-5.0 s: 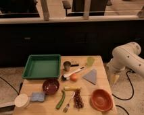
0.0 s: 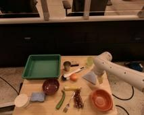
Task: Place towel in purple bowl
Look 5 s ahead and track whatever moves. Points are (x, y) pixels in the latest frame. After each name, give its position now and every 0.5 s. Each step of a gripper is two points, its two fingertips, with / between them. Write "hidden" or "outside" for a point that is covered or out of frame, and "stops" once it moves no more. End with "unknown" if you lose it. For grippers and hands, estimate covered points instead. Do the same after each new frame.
robot gripper: (101, 83)/(96, 76) (100, 84)/(96, 76) (100, 84)/(95, 76) (100, 84)/(95, 76) (99, 84)/(95, 76) (99, 84)/(95, 76) (99, 84)/(94, 76) (99, 84)/(94, 76) stops

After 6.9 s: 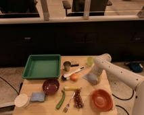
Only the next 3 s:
gray triangular folded towel: (91, 77) (90, 77) (90, 77) (89, 78) (89, 78) stops
robot gripper: (94, 80)/(93, 78) (94, 80)/(92, 78) (93, 80)/(92, 78) (92, 80)/(91, 79) (91, 80)/(90, 79) (91, 80)/(89, 79) (90, 80)/(89, 79)

